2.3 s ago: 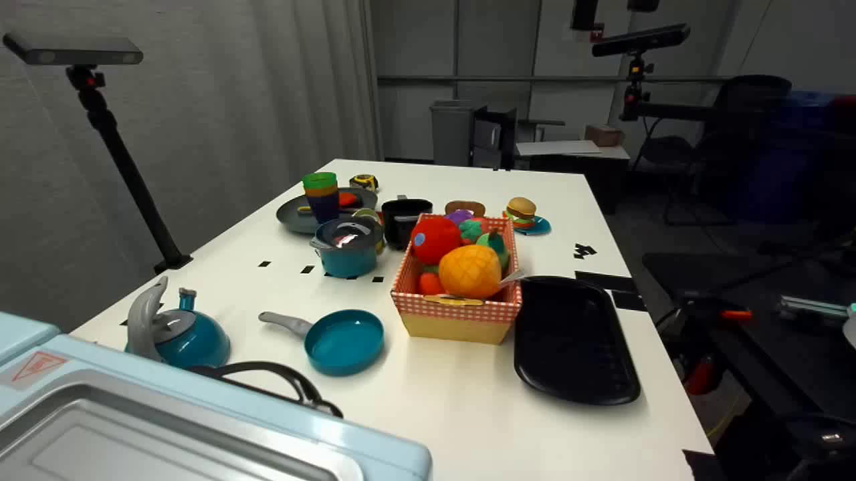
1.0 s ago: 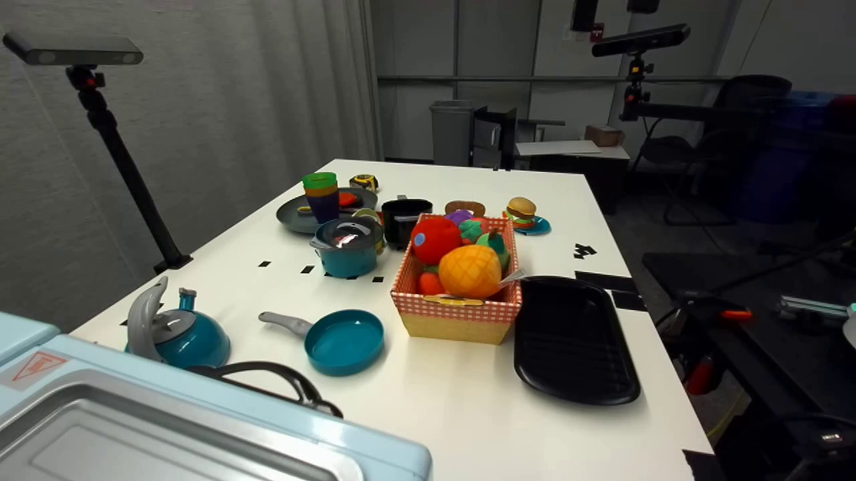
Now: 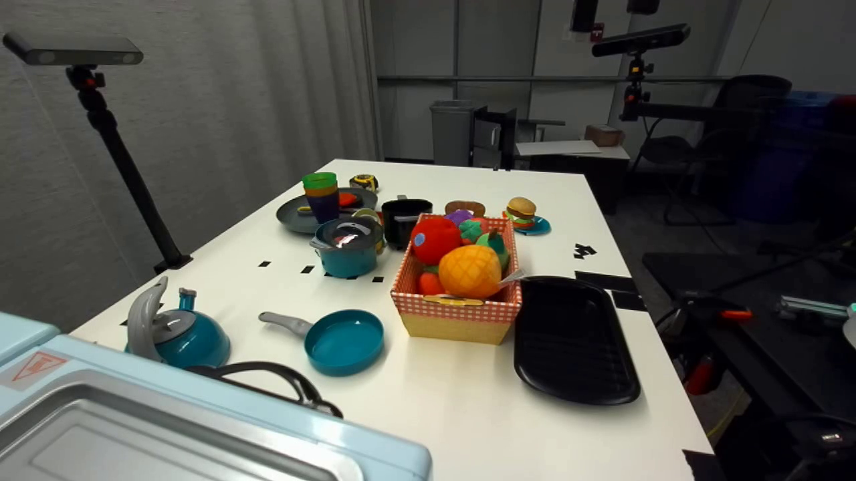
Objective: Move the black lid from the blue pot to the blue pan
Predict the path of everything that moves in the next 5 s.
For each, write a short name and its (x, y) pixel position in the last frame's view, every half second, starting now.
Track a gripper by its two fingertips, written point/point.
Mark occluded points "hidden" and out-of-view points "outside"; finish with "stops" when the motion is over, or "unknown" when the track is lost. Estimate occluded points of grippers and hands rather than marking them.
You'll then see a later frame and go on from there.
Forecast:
gripper: (583, 29)/(637, 12) (551, 38)/(588, 40) (485, 46)/(494, 66) (430, 53)/(420, 76) (403, 59)/(385, 82) (401, 65)/(382, 87) (394, 71)/(371, 89) (397, 81)/(376, 99) (400, 95)/(380, 114) (404, 119)/(385, 141) (403, 119)/(384, 142)

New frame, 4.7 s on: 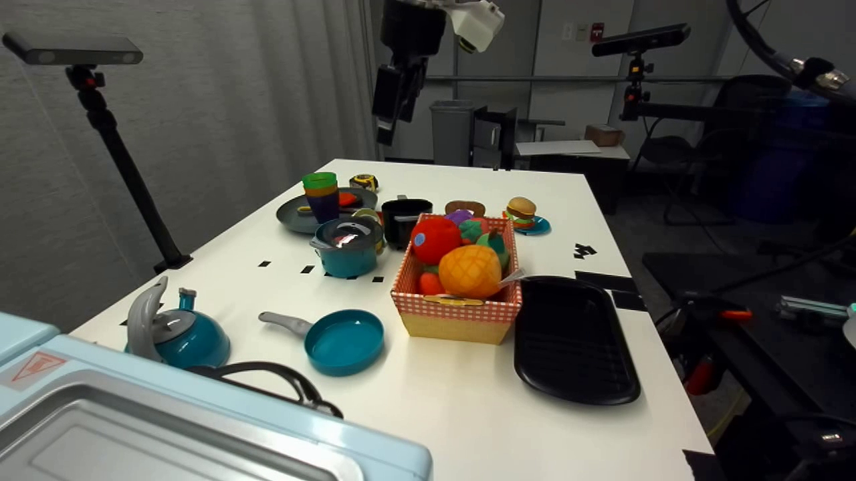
gripper: (404, 120)/(385, 142) (403, 119)/(384, 142) (403, 120)/(384, 142) (403, 121)/(384, 143) (406, 128)/(387, 149) (407, 130)/(388, 151) (423, 174)/(408, 201) (408, 186)/(389, 213) (392, 199)/(371, 227) (388, 206)/(367, 235) (388, 210)/(367, 239)

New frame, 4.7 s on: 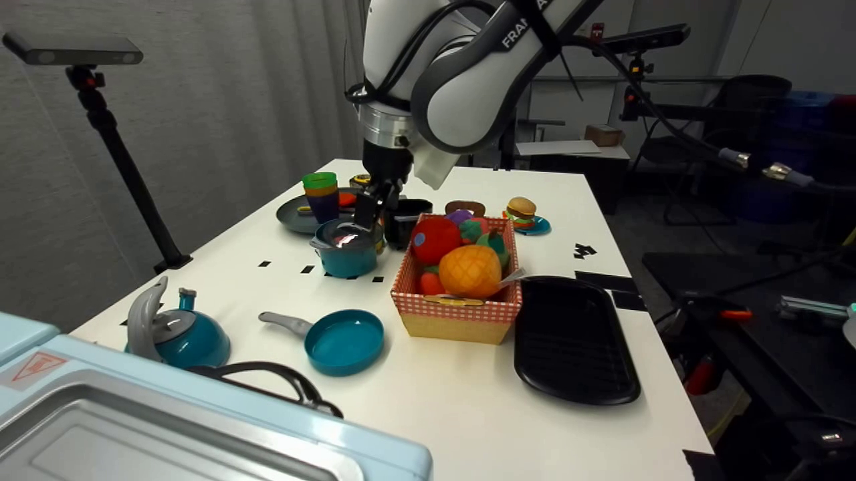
black-rimmed glass lid: (349, 232) (349, 232) (349, 232) (349, 232) (346, 233) (342, 234) (334, 235) (331, 253) (331, 280) (342, 302) (365, 303)
gripper: (390, 208)/(369, 237) (381, 207)/(359, 235) (369, 208)/(347, 234) (360, 212)/(338, 239) (347, 220)/(336, 233) (342, 224)/(338, 228) (337, 225)/(334, 229) (317, 232)/(313, 236) (285, 259)/(281, 265) (347, 291)/(345, 297) (370, 290)/(369, 296)

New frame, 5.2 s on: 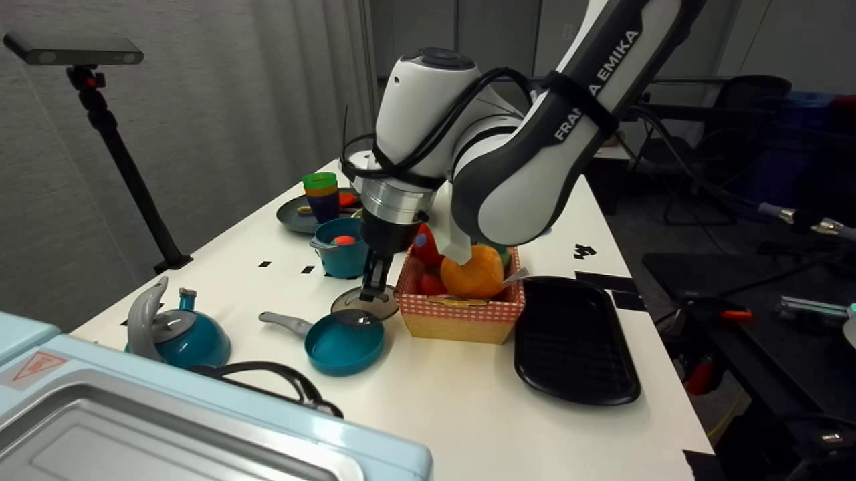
black-rimmed glass lid: (365, 305) (348, 328) (347, 337) (345, 339) (345, 339) (344, 339) (346, 345) stops
gripper: (366, 293)/(365, 299) (346, 313)/(345, 320) (347, 324)/(346, 332) (344, 327)/(343, 335) (343, 325)/(342, 333) (343, 324)/(342, 332) (347, 314)/(340, 342) (353, 300)/(338, 354) (354, 296)/(338, 350) (354, 200)/(335, 236) (365, 155)/(343, 184)

